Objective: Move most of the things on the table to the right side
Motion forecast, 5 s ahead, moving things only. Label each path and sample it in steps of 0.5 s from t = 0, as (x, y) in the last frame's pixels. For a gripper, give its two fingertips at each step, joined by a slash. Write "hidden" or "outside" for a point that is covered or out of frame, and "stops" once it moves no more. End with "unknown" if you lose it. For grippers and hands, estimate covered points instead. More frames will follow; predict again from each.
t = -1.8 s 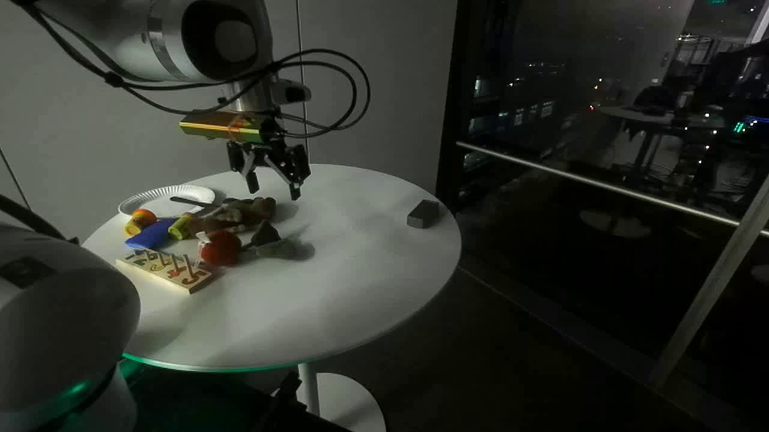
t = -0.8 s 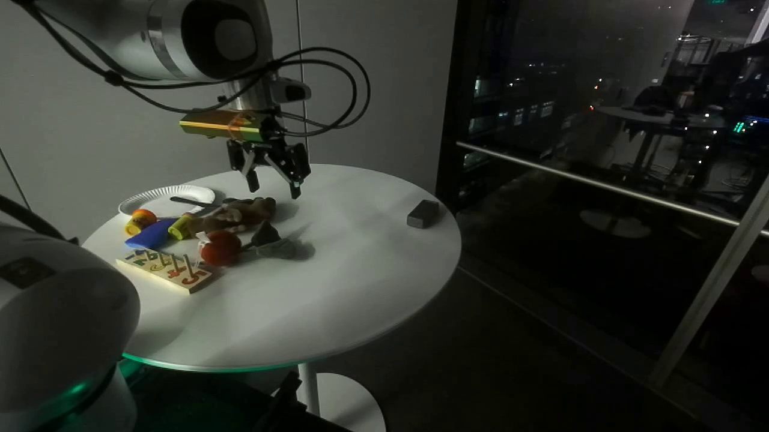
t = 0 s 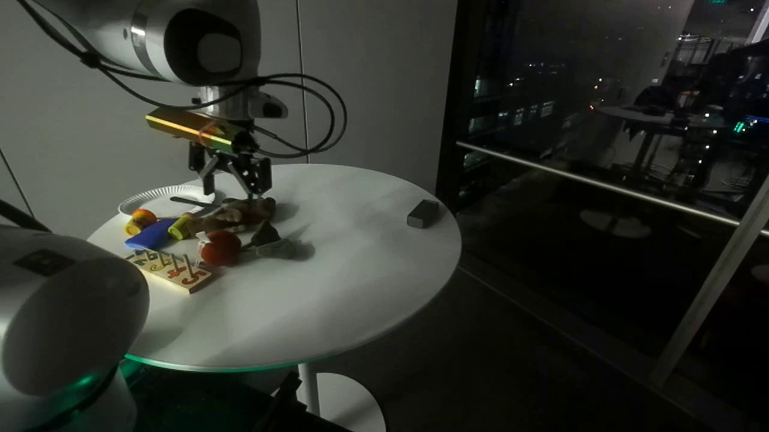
red plush vegetable with green leaves: (244, 245) (244, 245) (249, 245) (254, 245) (294, 244) (337, 243) (374, 243) (376, 246) stops
gripper: (252, 208)/(211, 195) (234, 243)/(192, 230) (244, 258)/(206, 250) (242, 258)/(228, 255) (296, 248)/(294, 247) (353, 235)/(351, 235) (367, 238)/(354, 235) (363, 232)/(338, 228) (350, 212)/(326, 215) (294, 217)/(266, 223) (250, 195)/(216, 198)

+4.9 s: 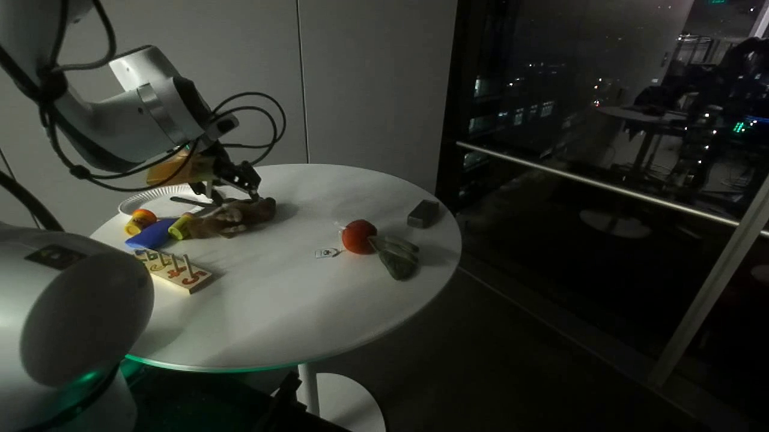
brown plush animal: (232, 217) (232, 217) (232, 218) (234, 218) (242, 215) (258, 206) (300, 194) (358, 193) (374, 211) (379, 234) (380, 236)
gripper: (256, 200)/(223, 204) (222, 191)/(183, 191) (243, 210)/(206, 210) (250, 224)/(217, 222) (243, 226)/(231, 224) (254, 209)/(250, 208) (282, 201)/(279, 199) (341, 197)/(338, 195) (369, 208)/(359, 201) (350, 194)/(326, 182) (276, 189)/(246, 181)

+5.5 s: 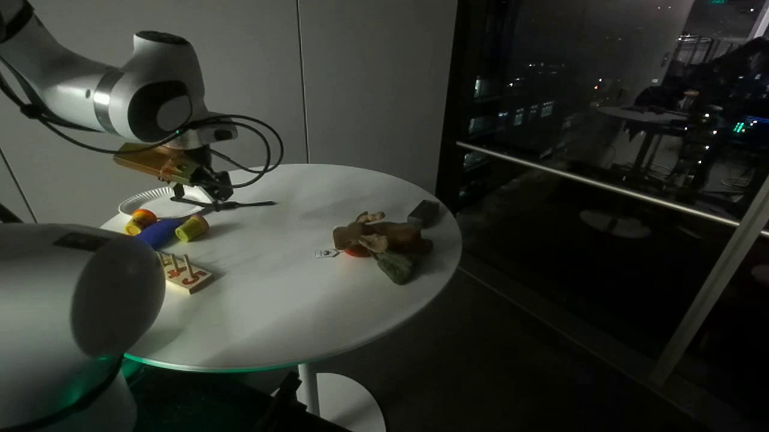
yellow tub with pink lid: (191, 228) (191, 228) (191, 228) (191, 228) (192, 229) (193, 228) (193, 228) (193, 228) (198, 227) (208, 219) (230, 192)
gripper: (219, 208)/(183, 197) (216, 211)/(179, 201) (216, 221)/(177, 214) (217, 216)/(181, 208) (229, 230)/(196, 222) (226, 230)/(207, 226) (230, 229)/(202, 224) (225, 232)/(195, 226) (209, 233)/(186, 231) (220, 219)/(206, 221) (243, 190)/(230, 190)

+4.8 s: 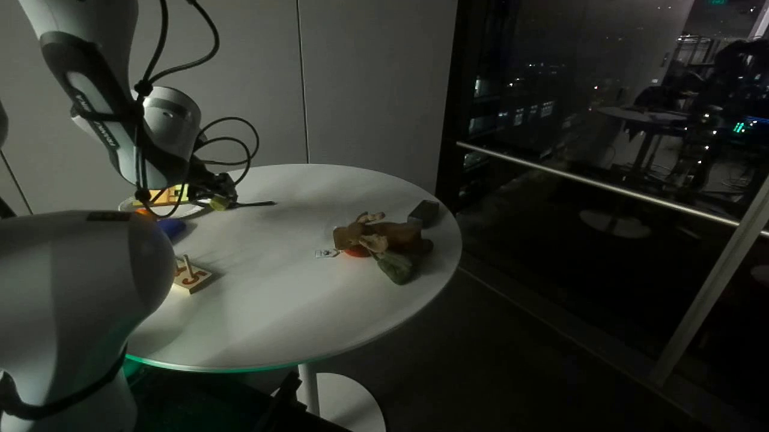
yellow tub with pink lid: (221, 198) (244, 183) (262, 181) (327, 184) (354, 209) stops
blue plastic scoop: (156, 234) (156, 234) (156, 234) (156, 234) (156, 234) (156, 234) (156, 234) (155, 234) (150, 234) (146, 235) (141, 235)
gripper: (233, 198)/(220, 200) (255, 184)/(244, 183) (273, 183)/(265, 179) (338, 184)/(332, 177) (353, 171)/(340, 159) (327, 167)/(307, 152) (309, 175)/(290, 160) (241, 204)/(218, 186) (215, 229)/(192, 209) (220, 238)/(190, 227) (175, 216)/(136, 215)

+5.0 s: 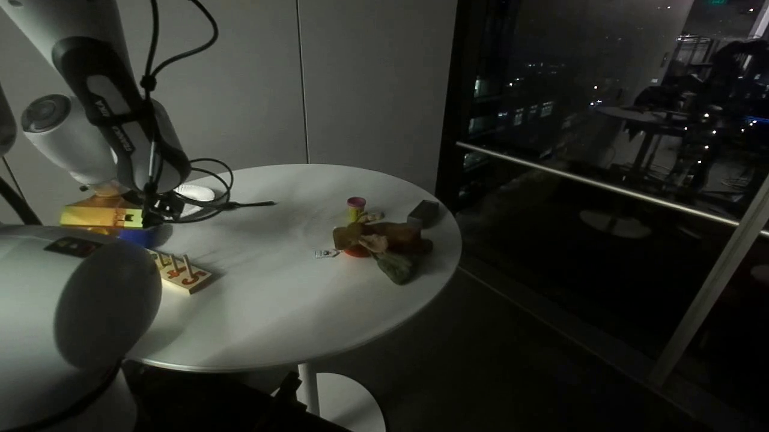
blue plastic scoop: (141, 235) (139, 233) (150, 234) (154, 231) (151, 203) (142, 172) (141, 155) (121, 171) (183, 143) (194, 167) (205, 191)
gripper: (175, 216)/(136, 215) (138, 228)/(93, 233) (170, 225)/(131, 235) (169, 225)/(146, 231) (171, 194)/(150, 200) (151, 170)/(133, 176) (149, 153)/(134, 157) (129, 172)/(108, 176) (193, 143)/(174, 145) stops

